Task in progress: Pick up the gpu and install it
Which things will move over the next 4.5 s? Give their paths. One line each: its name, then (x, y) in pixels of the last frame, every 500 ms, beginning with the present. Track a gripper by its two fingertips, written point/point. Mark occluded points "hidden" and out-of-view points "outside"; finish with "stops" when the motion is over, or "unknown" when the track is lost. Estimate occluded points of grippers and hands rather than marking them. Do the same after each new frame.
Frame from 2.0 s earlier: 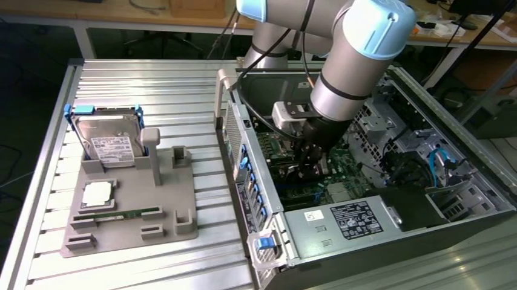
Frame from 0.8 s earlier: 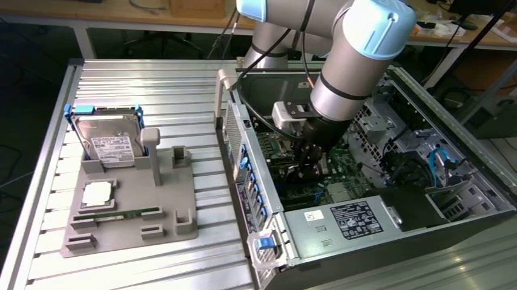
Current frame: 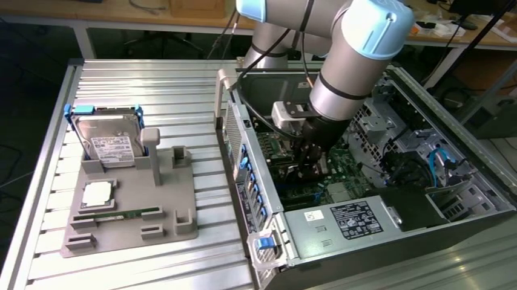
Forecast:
gripper: (293, 171)/(296, 178) (292, 172)/(295, 179) (292, 173)/(294, 181) (291, 174)/(294, 181) (291, 168)/(296, 183) (293, 163)/(299, 178) (296, 157)/(301, 170) (300, 161)/(300, 161) (298, 163)/(298, 163) (295, 166)/(295, 166)

